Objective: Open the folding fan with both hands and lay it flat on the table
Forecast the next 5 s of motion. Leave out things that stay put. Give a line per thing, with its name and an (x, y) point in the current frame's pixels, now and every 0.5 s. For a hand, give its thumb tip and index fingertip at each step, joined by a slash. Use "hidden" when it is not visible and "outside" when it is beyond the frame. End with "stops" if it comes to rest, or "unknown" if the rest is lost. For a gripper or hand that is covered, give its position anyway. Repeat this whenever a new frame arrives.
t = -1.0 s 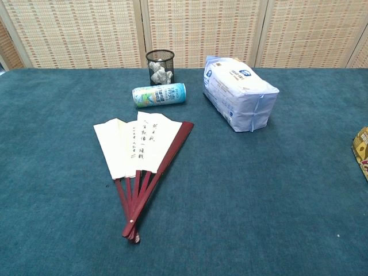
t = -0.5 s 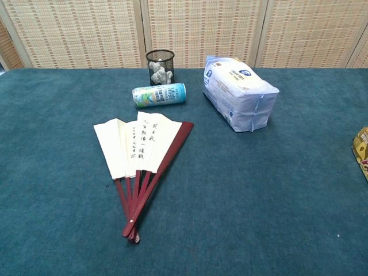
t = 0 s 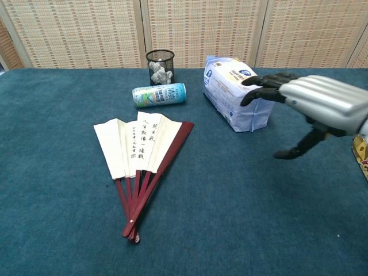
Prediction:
paper folding fan with dark red ribs: (140, 158) (140, 158) (140, 158) (137, 156) (132, 147) (114, 117) (74, 70) (67, 65) (62, 72) (62, 79) (60, 81)
right robot hand: (275, 155)/(242, 104) (204, 167)/(185, 137) (172, 172)/(158, 150) (161, 170)/(151, 154) (151, 153)/(147, 145) (128, 110)/(126, 100) (88, 44)/(86, 27) (73, 35)/(72, 20) (66, 45)/(67, 31) (62, 53)/(63, 39) (56, 51)/(58, 36)
left robot hand: outside outside outside outside outside outside outside (7, 133)/(22, 97) (38, 111)/(24, 92) (44, 109)/(28, 95) (37, 100)/(21, 92)

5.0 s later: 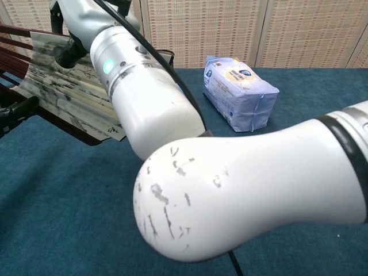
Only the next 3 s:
paper folding fan with dark red ribs: (60, 81) (64, 61) (75, 56) (95, 80) (125, 125) (138, 155) (142, 162)
right robot hand: (56, 51)/(58, 36) (84, 24)/(86, 7) (114, 22)/(113, 6) (147, 60)/(145, 47) (186, 128)/(164, 99) (229, 182)/(186, 126) (282, 175)/(235, 106)
left robot hand: (37, 100)/(21, 92) (2, 70)/(0, 85) outside outside (18, 116)/(11, 101) (12, 116)/(2, 103) outside

